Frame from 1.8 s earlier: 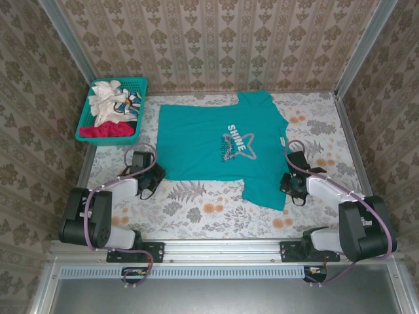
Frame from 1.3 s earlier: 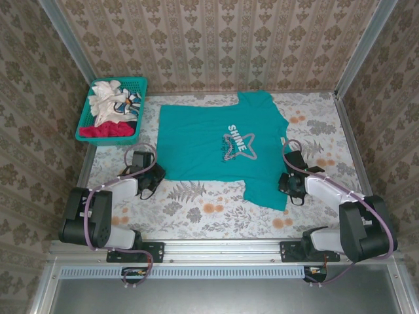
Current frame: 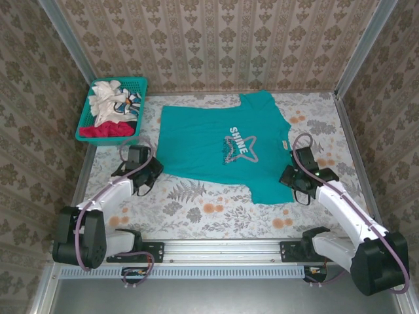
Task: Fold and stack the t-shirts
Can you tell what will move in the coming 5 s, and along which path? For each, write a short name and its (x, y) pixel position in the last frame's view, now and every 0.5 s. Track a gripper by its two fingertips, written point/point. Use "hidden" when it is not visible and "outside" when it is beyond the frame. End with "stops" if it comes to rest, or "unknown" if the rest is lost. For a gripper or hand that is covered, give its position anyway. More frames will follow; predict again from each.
teal t-shirt: (230, 146) (230, 137) (228, 132) stops
robot's left gripper: (159, 169)/(159, 168) (157, 152)/(157, 152) (156, 147)/(156, 147) (157, 142)/(157, 142) (158, 142)/(158, 142) (159, 141)/(159, 141) (154, 146)/(166, 130) (160, 146)/(172, 130) (160, 149)/(172, 132) (161, 146)/(171, 132) (164, 137)/(168, 131)
robot's right gripper: (288, 179)/(288, 179) (286, 158)/(286, 158) (285, 139)/(285, 139) (282, 136)/(282, 136) (281, 136)/(281, 136) (280, 136)/(280, 136) (272, 128)/(286, 134) (243, 151)/(255, 151) (252, 160)/(252, 160) (255, 140)/(255, 140) (256, 136)/(256, 136)

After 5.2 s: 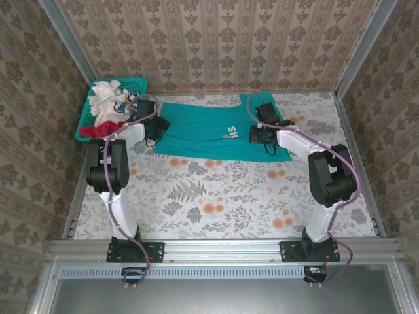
teal t-shirt: (228, 130) (228, 130) (228, 130) (228, 134) (228, 152) (229, 168) (225, 170) (223, 171) (227, 170) (234, 168) (234, 168)
robot's left gripper: (164, 132)/(167, 127) (163, 131)/(167, 125) (164, 130)/(171, 120) (171, 142)/(179, 132) (168, 166)/(177, 155) (170, 186)/(180, 174) (155, 166)/(173, 153) (150, 151)/(166, 143) (149, 152)/(165, 144) (152, 145)/(166, 137) (161, 138)/(168, 133)
robot's right gripper: (257, 136)/(257, 136) (248, 141)/(248, 141) (243, 140)/(256, 142) (255, 145)/(266, 149) (260, 168)/(271, 173) (266, 180)/(278, 186) (267, 155)/(281, 161) (258, 139)/(271, 144) (258, 143)/(271, 149) (269, 142)/(282, 148) (268, 140)/(280, 146)

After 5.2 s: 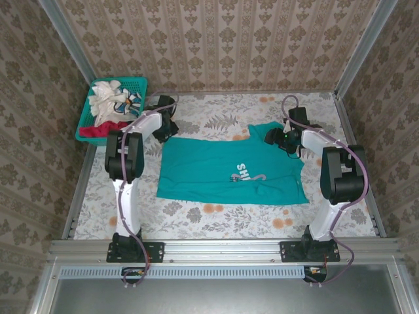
teal t-shirt: (234, 168) (234, 168) (234, 168) (234, 168) (234, 168) (234, 168) (234, 169) (232, 171) (231, 175) (231, 183) (232, 185)
robot's left gripper: (163, 139)/(170, 135) (167, 139)/(168, 138) (169, 138)/(169, 138) (169, 137)/(169, 137) (169, 137)/(169, 137) (170, 137)/(170, 137) (169, 136)/(169, 136) (166, 137)/(166, 137) (162, 145)/(162, 145) (158, 159)/(158, 159) (157, 172)/(157, 172)
robot's right gripper: (267, 141)/(280, 147) (268, 141)/(281, 147) (279, 125)/(288, 128) (279, 134)/(287, 135) (281, 130)/(288, 131) (284, 134)/(285, 134) (287, 129)/(287, 129) (292, 134)/(293, 134) (296, 148)/(296, 148) (299, 170)/(299, 170) (299, 180)/(299, 180)

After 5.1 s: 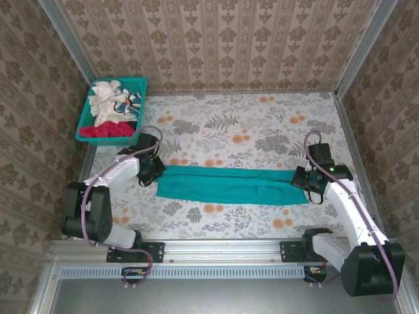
teal t-shirt: (232, 186) (232, 186) (232, 186) (232, 186) (232, 186) (232, 186) (232, 180) (229, 167) (227, 158) stops
robot's left gripper: (157, 175)/(157, 175) (158, 183)/(158, 183) (150, 181)/(168, 170) (166, 176)/(187, 167) (166, 174)/(187, 165) (170, 172)/(190, 163) (175, 175)/(194, 167) (183, 177)/(201, 168) (178, 180)/(197, 170) (185, 178)/(193, 174) (192, 190)/(201, 185)
robot's right gripper: (299, 182)/(299, 182) (297, 189)/(297, 189) (277, 173)/(293, 175) (258, 180)/(263, 180) (251, 178)/(251, 178) (247, 173)/(264, 171) (272, 178)/(286, 186) (259, 136)/(272, 144) (252, 122)/(264, 129) (246, 137)/(259, 143) (240, 124)/(252, 131)

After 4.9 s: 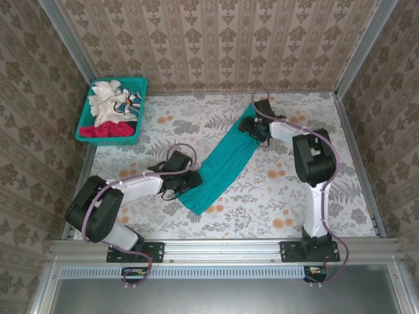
teal t-shirt: (227, 158) (226, 156) (225, 154) (227, 153) stops
robot's left gripper: (190, 187)/(199, 182) (202, 190)/(215, 187) (196, 163)/(210, 159) (213, 167)/(223, 164) (218, 168)/(229, 165) (200, 162)/(215, 157) (184, 142)/(203, 143) (178, 143)/(197, 156) (176, 161)/(192, 177) stops
robot's right gripper: (242, 128)/(255, 135) (231, 115)/(243, 121) (234, 128)/(247, 133) (234, 134)/(246, 140) (230, 118)/(242, 125) (242, 129)/(255, 134) (238, 166)/(253, 155) (241, 194)/(245, 172) (240, 204)/(239, 190) (241, 205)/(239, 193) (240, 197)/(240, 196)

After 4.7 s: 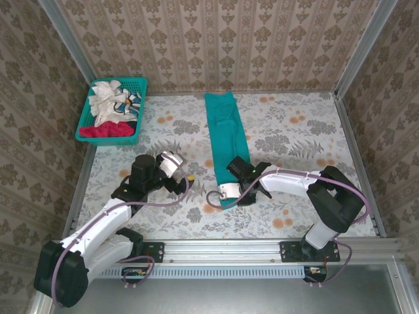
teal t-shirt: (230, 151) (230, 152) (231, 150) (231, 146) (231, 141) (231, 140) (231, 139) stops
robot's left gripper: (176, 159)/(192, 176) (177, 157)/(194, 174) (189, 160)/(202, 180) (187, 160)/(201, 179) (185, 159)/(199, 179) (185, 159)/(199, 179) (186, 159)/(200, 179) (187, 160)/(200, 180) (189, 161)/(201, 182) (195, 157)/(208, 176) (199, 151)/(214, 166)
robot's right gripper: (240, 201)/(239, 195) (242, 198)/(242, 197) (251, 200)/(251, 199) (242, 172)/(242, 171) (234, 148)/(233, 147) (235, 146)/(235, 145) (236, 147)/(236, 146) (233, 146)/(233, 145) (232, 144)/(234, 127) (231, 139)/(236, 119) (235, 124)/(244, 106)

